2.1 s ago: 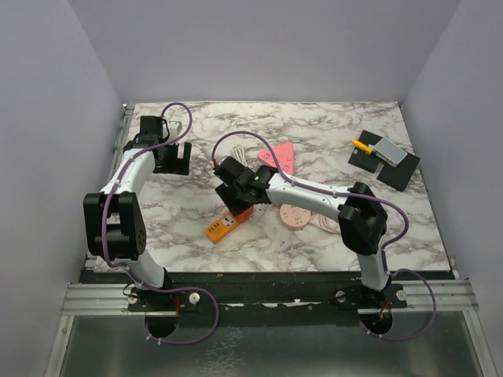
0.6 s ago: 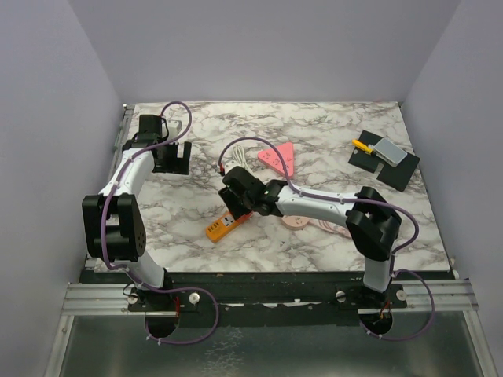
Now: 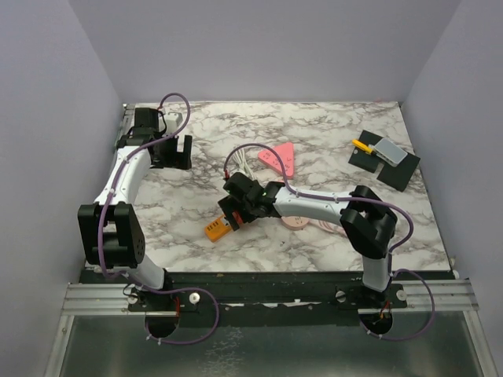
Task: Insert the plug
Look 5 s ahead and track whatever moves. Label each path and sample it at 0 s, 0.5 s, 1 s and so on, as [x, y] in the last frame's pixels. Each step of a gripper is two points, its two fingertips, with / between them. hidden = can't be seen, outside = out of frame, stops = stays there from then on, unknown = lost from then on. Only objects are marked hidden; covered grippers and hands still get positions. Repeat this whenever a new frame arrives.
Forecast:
orange power strip: [228, 222] [228, 222] [228, 222] hidden hidden hidden hidden [210, 215] stops
red cube adapter: [240, 207] [240, 207] [240, 207] [240, 205] [227, 197] [226, 200] [224, 203] stops
pink cube adapter: hidden [279, 193] [279, 193] [279, 193] [279, 193] [278, 193] [278, 193] [273, 193] [253, 194] [233, 194] [228, 187]
robot's left gripper: [166, 162]/[191, 166] [191, 179]/[211, 194] [212, 214]/[223, 239] [209, 220]/[213, 238] [192, 209]/[195, 222] [192, 210]/[192, 224] [189, 202]/[188, 228] [197, 166]/[198, 196] [214, 166]/[209, 191] [220, 176]/[214, 196] [223, 183]/[217, 199]
robot's right gripper: [233, 223]/[255, 209] [253, 196]/[278, 185] [292, 177]/[318, 176] [297, 180]/[324, 180] [289, 192]/[314, 190] [273, 196]/[296, 190] [273, 197]/[290, 191] [266, 191]/[279, 186] [243, 188]/[251, 180] [235, 199]/[242, 190] [225, 195]/[233, 186]

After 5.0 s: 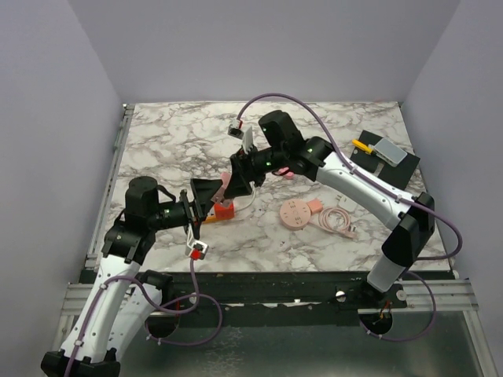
pink cube adapter: [228, 187] [226, 185] [227, 173] [240, 167] [245, 161] [247, 160] [252, 155] [242, 160] [230, 163] stops
robot's left gripper: [224, 183]/[217, 199] [227, 187]/[221, 198] [224, 162]/[224, 183] [233, 157]/[239, 179] [239, 152]/[241, 174] [242, 154]/[243, 178] [232, 143]/[244, 181] [214, 137]/[227, 171] [218, 146]/[228, 178] [225, 149]/[230, 173] [229, 151]/[234, 171]
robot's right gripper: [225, 195]/[232, 186] [224, 197]/[232, 187] [240, 195]/[249, 168] [255, 193]/[263, 159] [257, 185]/[260, 144] [245, 177]/[248, 147] [248, 169]/[253, 148] [235, 172]/[242, 156] [224, 167]/[233, 154] [226, 173]/[235, 161] [225, 178]/[241, 165]

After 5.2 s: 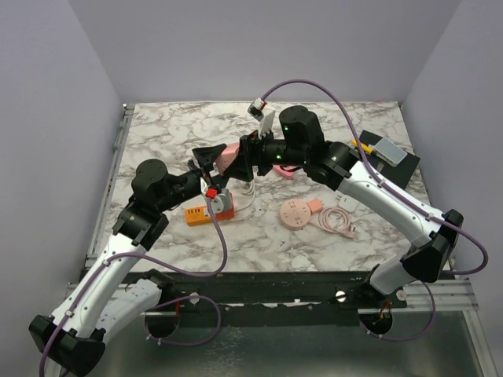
pink cube adapter: [230, 159] [230, 160] [247, 164] [295, 189] [303, 200] [304, 209] [303, 215] stops
robot's left gripper: [228, 148]/[234, 168] [226, 149]/[233, 169] [225, 146]/[236, 178] [217, 160]/[234, 185] [213, 164]/[230, 187] [212, 167]/[228, 191] [211, 170]/[227, 194] stops
robot's right gripper: [226, 171]/[239, 161] [224, 165]/[239, 155] [245, 162]/[261, 156] [292, 197]/[310, 191] [296, 201]/[314, 196] [301, 213]/[318, 207] [298, 221]/[315, 215] [296, 220]/[313, 214] [296, 218]/[312, 212] [296, 219]/[312, 212] [298, 223]/[314, 216]

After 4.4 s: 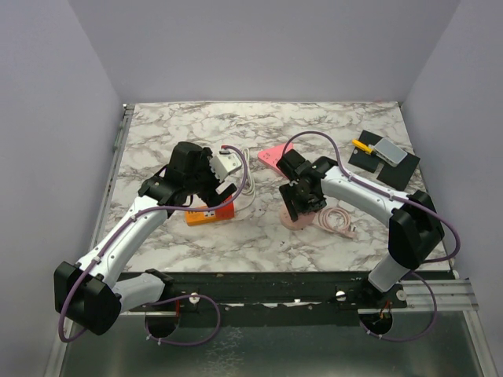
pink cube adapter: [301, 216] [301, 218] [301, 219] [301, 220] [301, 220] [302, 217] [302, 198] [302, 195] [305, 195] [304, 193] [309, 191]
round pink power socket: [295, 214] [295, 215] [296, 216] [296, 216] [296, 215] [297, 211] [301, 198] [302, 195] [305, 195] [305, 196] [311, 195]
coiled pink cord: [336, 221] [336, 220] [336, 220] [336, 220] [336, 220] [336, 220] hidden [337, 216] [337, 216] [332, 219] [316, 227]
small pink plug adapter: hidden hidden hidden hidden hidden [316, 203] [323, 197] [326, 195] [327, 195] [328, 195] hidden
robot's left gripper: [211, 172]/[227, 196] [211, 172]/[227, 196] [211, 172]/[227, 196] [211, 168]/[227, 192] [213, 167]/[228, 192] [232, 174]/[237, 203] [267, 181]/[262, 209] [293, 156]/[290, 182] [296, 186]/[305, 209] [290, 179]/[308, 196] [290, 185]/[305, 200]
robot's right gripper: [296, 219]/[312, 212] [298, 223]/[314, 216] [296, 227]/[312, 220] [296, 227]/[312, 220] [285, 221]/[311, 210] [314, 219]/[339, 226] [318, 225]/[340, 237] [327, 217]/[345, 227] [346, 210]/[355, 214] [341, 227]/[346, 230] [316, 233]/[322, 235]

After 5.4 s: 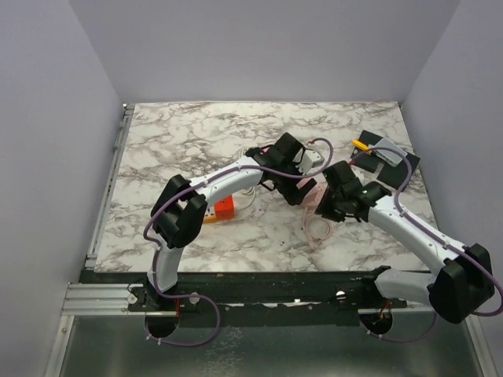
pink cube adapter: [309, 191] [312, 191] [313, 189] hidden hidden hidden hidden hidden [293, 221] stops
round pink power socket: [311, 195] [312, 195] [312, 195] [310, 194] [299, 190] [293, 203] [294, 228] [295, 235] stops
coiled pink cord: [317, 228] [317, 228] [317, 228] [312, 226] [286, 219] [265, 225] [258, 235] stops
robot's left gripper: [286, 184]/[300, 202] [293, 180]/[307, 199] [299, 180]/[310, 199] [303, 183]/[306, 200] [291, 176]/[288, 192] [290, 186]/[281, 200] [294, 211]/[278, 219] [303, 217]/[276, 225] [281, 136]/[270, 164] [266, 132]/[267, 153] [264, 130]/[263, 152]
robot's right gripper: [318, 211]/[324, 214] [351, 201]/[357, 205] [356, 197]/[359, 199] [341, 231]/[342, 232] [303, 225]/[303, 225] [327, 210]/[330, 212] [339, 200]/[343, 203] [334, 185]/[343, 191] [317, 150]/[333, 162] [290, 147]/[305, 159] [280, 147]/[294, 159]

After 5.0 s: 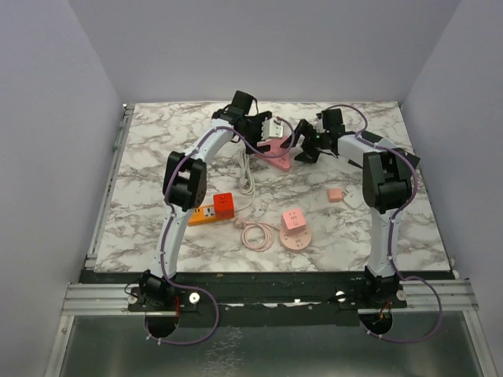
pink triangular power strip: [276, 155] [274, 155] [268, 156] [266, 145] [271, 146] [270, 148] [270, 151] [270, 154] [268, 164] [270, 163] [265, 163]
robot's left gripper: [264, 130]/[263, 152] [262, 133]/[260, 152] [255, 134]/[256, 153] [252, 120]/[257, 142] [239, 123]/[243, 144] [252, 143]/[252, 164] [258, 149]/[255, 168] [264, 158]/[263, 165] [261, 163]/[258, 173] stops
robot's right gripper: [280, 147]/[294, 159] [275, 150]/[286, 159] [275, 160]/[277, 163] [274, 147]/[277, 149] [284, 146]/[288, 145] [275, 160]/[279, 157] [281, 154]/[285, 149] [279, 159]/[287, 147] [281, 176]/[292, 150] [274, 186]/[281, 156] [273, 167]/[275, 160]

